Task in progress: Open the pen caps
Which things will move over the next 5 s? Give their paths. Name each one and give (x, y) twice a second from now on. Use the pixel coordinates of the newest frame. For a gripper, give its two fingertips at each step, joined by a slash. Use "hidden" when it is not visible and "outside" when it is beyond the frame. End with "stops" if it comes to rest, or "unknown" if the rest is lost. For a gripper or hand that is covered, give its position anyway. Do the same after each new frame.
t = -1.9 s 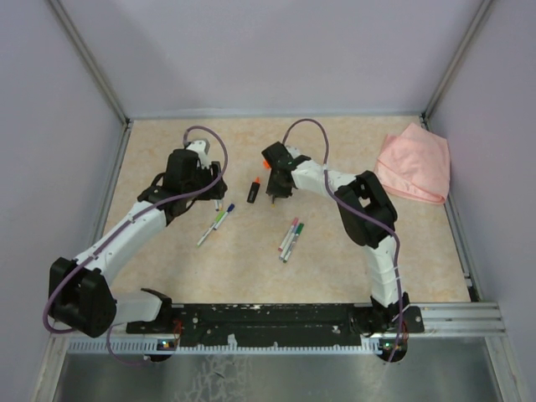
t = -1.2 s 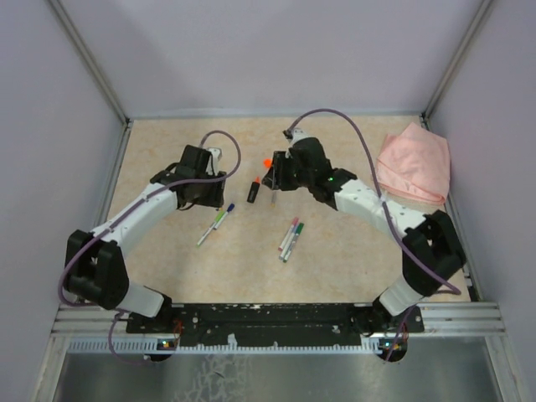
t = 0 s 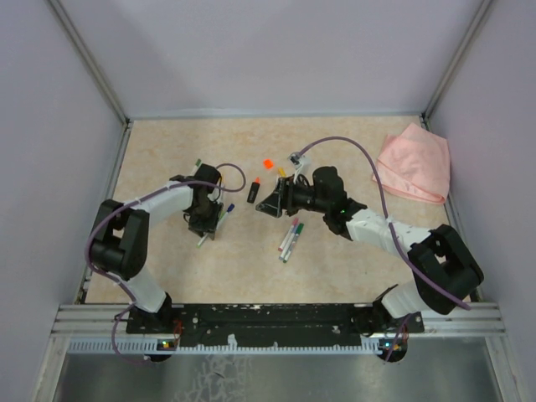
white pen with light green cap: (210, 228) (212, 226) (214, 216) (225, 195) (242, 170) (247, 164) (248, 166) (247, 171) (246, 175) (246, 179) (245, 187)
light green pen cap: (219, 216) (220, 213) (220, 202) (228, 179) (238, 154) (242, 147) (243, 149) (243, 154) (242, 158) (242, 162) (243, 169)
robot's left gripper: (203, 236)/(213, 237) (205, 236)/(209, 237) (207, 235)/(208, 236) (223, 207)/(225, 207) (248, 181)/(248, 181) (251, 177)/(251, 177) (252, 180)/(252, 180) (241, 170)/(246, 171) (235, 149)/(240, 149) (245, 155)/(246, 155) (248, 167)/(248, 167)
robot's right gripper: (257, 206)/(266, 203) (257, 209)/(267, 205) (257, 211)/(265, 207) (254, 207)/(261, 202) (249, 201)/(259, 195) (242, 194)/(249, 190) (242, 192)/(244, 191) (242, 196)/(243, 196) (240, 200)/(241, 200) (239, 203)/(240, 202) (236, 203)/(243, 197)

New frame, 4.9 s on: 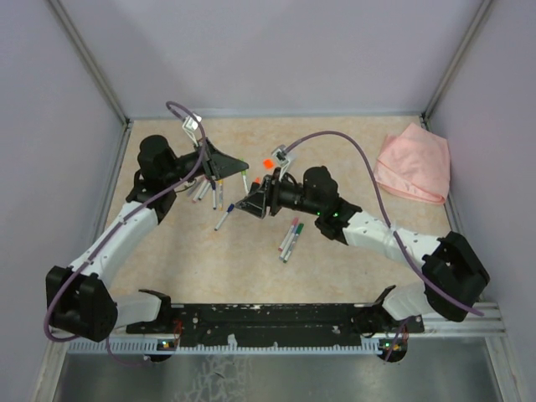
white pen with light green cap: (245, 187) (245, 190) (247, 204) (275, 200) (290, 198) stops
light green pen cap: (243, 169) (243, 171) (211, 100) (223, 138) (230, 159) (230, 167) (230, 169) (237, 172) (254, 176) (276, 178) (287, 177)
robot's left gripper: (248, 165)/(248, 165) (247, 165)/(247, 165) (216, 96)/(216, 96) (226, 133)/(226, 133) (233, 154)/(233, 154) (234, 164)/(234, 164) (234, 165)/(234, 165) (239, 169)/(239, 169) (256, 173)/(256, 173) (280, 178)/(280, 178) (289, 177)/(289, 177)
robot's right gripper: (236, 204)/(243, 198) (238, 196)/(238, 196) (241, 210)/(242, 210) (266, 201)/(267, 201) (294, 201)/(295, 202) (290, 201)/(291, 201) (288, 200)/(291, 200) (286, 199)/(290, 200) (286, 186)/(290, 187) (313, 204)/(317, 205) (320, 210)/(324, 211)

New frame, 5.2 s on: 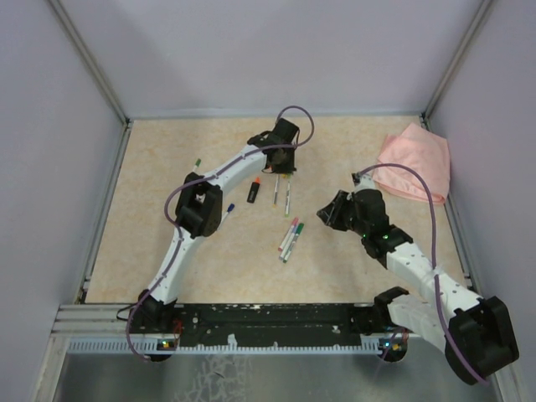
white marker with pink cap: (288, 234) (288, 234) (288, 234) (288, 234) (288, 234) (288, 234) (288, 234) (287, 234) (275, 239) (261, 245) (261, 245)
pink marker cap: (295, 222) (295, 222) (295, 222) (295, 222) (295, 222) (295, 222) (295, 222) (295, 222) (284, 228) (271, 234) (271, 234)
robot's left gripper: (290, 173)/(291, 173) (287, 174)/(292, 174) (282, 166)/(290, 166) (250, 158)/(274, 165) (256, 207)/(272, 215) (277, 237)/(286, 242) (282, 238)/(287, 242) (281, 240)/(285, 243) (276, 240)/(278, 241) (251, 249)/(257, 253) (255, 245)/(262, 249)

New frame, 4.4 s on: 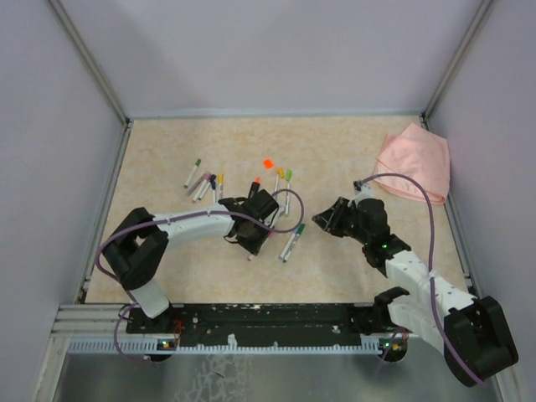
white marker with pink cap: (261, 245) (261, 245) (260, 245) (258, 230) (259, 203) (260, 198) (260, 196) (257, 194) (253, 194) (250, 195) (247, 193)
pink marker cap: (271, 234) (271, 234) (271, 234) (264, 216) (261, 187) (260, 181) (260, 178) (257, 176) (253, 176) (249, 177) (246, 174)
robot's left gripper: (253, 250)/(257, 253) (255, 245)/(261, 249) (260, 245)/(260, 245) (254, 223)/(254, 223) (259, 204)/(259, 204) (261, 199)/(261, 199) (261, 197)/(261, 197) (244, 183)/(252, 182) (248, 180)/(252, 180) (252, 181)/(253, 180) (250, 175)/(250, 175)
robot's right gripper: (314, 217)/(318, 218) (313, 216)/(317, 217) (312, 216)/(315, 217) (298, 217)/(305, 217) (264, 209)/(273, 206) (252, 211)/(260, 209) (252, 210)/(253, 210) (249, 208)/(250, 207) (245, 211)/(246, 211) (240, 213)/(241, 212) (238, 210)/(239, 209)

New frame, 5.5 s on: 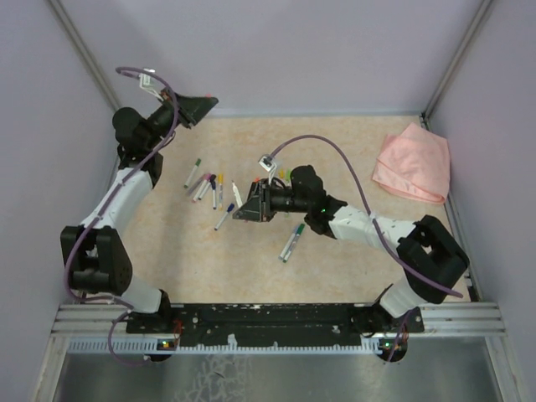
white marker with pink cap: (240, 201) (281, 191) (296, 195) (298, 201) stops
pink marker cap: (210, 98) (220, 141) (222, 160) (222, 169) (231, 173) (259, 178) hidden hidden (300, 182) stops
robot's left gripper: (217, 100)/(217, 100) (225, 139)/(225, 139) (225, 165)/(226, 165) (226, 170)/(227, 169) (231, 176)/(232, 176) (261, 182)/(262, 182) (296, 177)/(297, 177) (303, 174)/(304, 174) (297, 180)/(302, 180) (292, 174)/(299, 176) (253, 175)/(267, 180)
robot's right gripper: (234, 214)/(235, 214) (274, 200)/(275, 200) (300, 213)/(302, 213) (296, 211)/(298, 211) (292, 211)/(299, 211) (290, 186)/(307, 186) (321, 200)/(340, 205) (327, 202)/(348, 207) (328, 202)/(349, 207) (327, 203)/(348, 208) (311, 202)/(329, 201)

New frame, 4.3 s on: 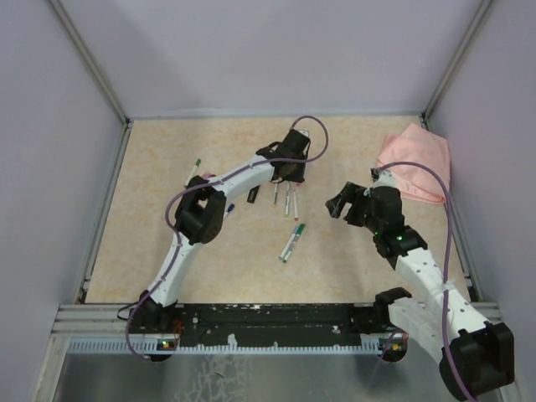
white pen with blue cap: (224, 217) (224, 217) (224, 217) (224, 217) (229, 216) (233, 215) (235, 210) (234, 203) (231, 197) (233, 187) (236, 179)
robot's left gripper: (296, 178)/(302, 179) (271, 163)/(281, 166) (221, 203)/(241, 209) (217, 221)/(228, 224) (221, 220)/(227, 222) (228, 223)/(228, 223) (237, 214)/(237, 214) (233, 207)/(233, 207) (232, 201)/(232, 201) (233, 190)/(233, 190) (238, 182)/(238, 182)
robot's right gripper: (328, 202)/(349, 208) (317, 203)/(336, 204) (298, 206)/(314, 204) (282, 204)/(297, 202) (281, 203)/(296, 201) (277, 203)/(291, 200) (273, 203)/(285, 198) (260, 210)/(271, 204) (252, 216)/(262, 209) (243, 212)/(254, 204) (237, 203)/(249, 196)

